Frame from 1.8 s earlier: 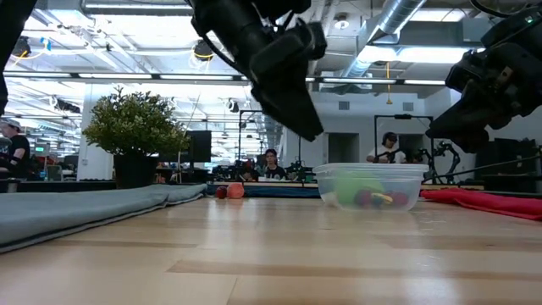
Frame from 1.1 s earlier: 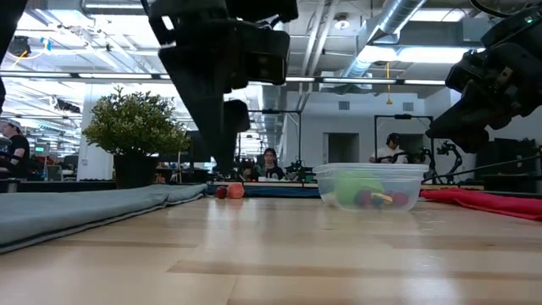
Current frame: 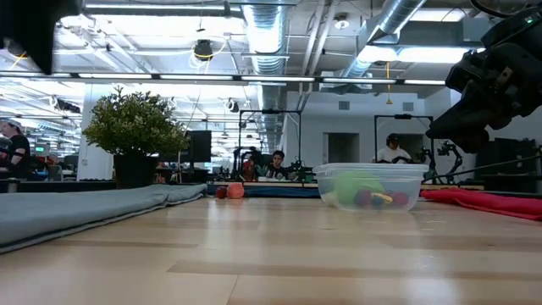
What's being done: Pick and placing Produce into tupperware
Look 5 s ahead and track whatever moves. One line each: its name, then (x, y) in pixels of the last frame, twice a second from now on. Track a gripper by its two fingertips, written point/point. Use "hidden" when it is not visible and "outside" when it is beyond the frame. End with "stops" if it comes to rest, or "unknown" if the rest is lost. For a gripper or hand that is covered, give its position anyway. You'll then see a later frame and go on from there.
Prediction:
red strawberry: hidden hidden hidden hidden hidden hidden hidden hidden (120, 132) (265, 85) (319, 74)
robot's left gripper: (45, 77)/outside outside outside outside outside outside outside outside (129, 145)/(126, 138) (281, 90)/(289, 72) (320, 82)/(329, 65)

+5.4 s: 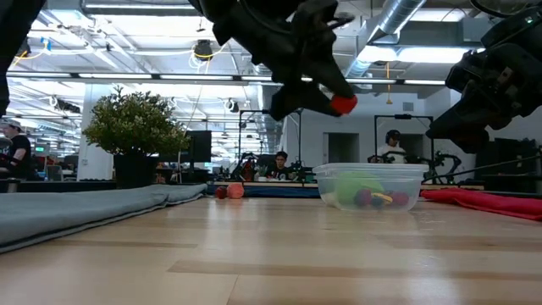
red strawberry: (343, 103) (366, 130) (378, 166) (387, 196) stops
robot's left gripper: (342, 114)/(351, 99) (358, 136)/(372, 120) (331, 157)/(351, 139) (265, 173)/(271, 165) (187, 120)/(178, 117) (26, 95)/outside outside outside outside outside outside

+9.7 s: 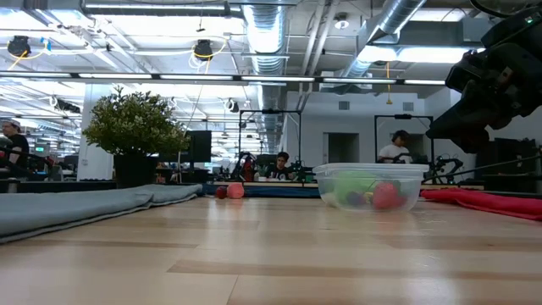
red fruit with green stem: hidden hidden hidden hidden (355, 117) (357, 144) (347, 175) (346, 188) stops
robot's left gripper: outside outside (181, 46)/(181, 46) (323, 82)/(323, 82) (365, 101)/(365, 101) (364, 131)/(364, 131) (355, 154)/(355, 154) (353, 154)/(358, 153) (354, 133)/(369, 124) (276, 58)/(287, 50) outside

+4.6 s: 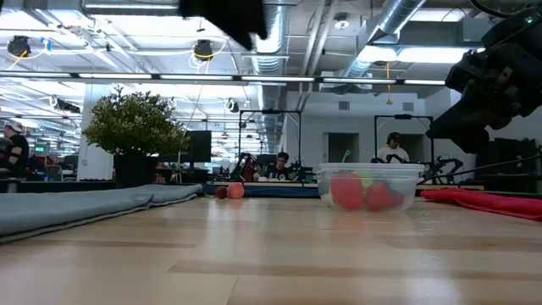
small peach-colored fruit: hidden hidden hidden hidden hidden hidden hidden hidden (185, 98) (267, 109) (362, 127)
robot's left gripper: (253, 50)/(264, 41) outside outside outside outside outside outside outside (80, 123)/(88, 124) (304, 116)/(312, 115) (351, 144)/(358, 142)

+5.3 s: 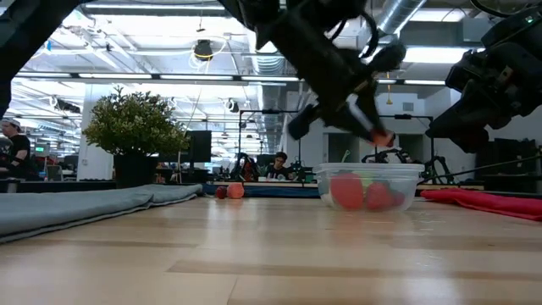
robot's left gripper: (376, 140)/(382, 137) (361, 151)/(379, 141) (395, 104)/(416, 88) outside outside outside (260, 35)/(262, 28) (233, 72)/(237, 69) (191, 84)/(193, 79) (161, 98)/(161, 93) (152, 120)/(152, 117)
robot's right gripper: (431, 128)/(427, 135) (431, 129)/(427, 136) (431, 129)/(427, 136) (431, 128)/(427, 136) (427, 121)/(424, 129) (425, 19)/(417, 32) (383, 66)/(381, 75) (310, 93)/(313, 96) (286, 137)/(289, 139) (266, 107)/(269, 112) (234, 142)/(239, 146)

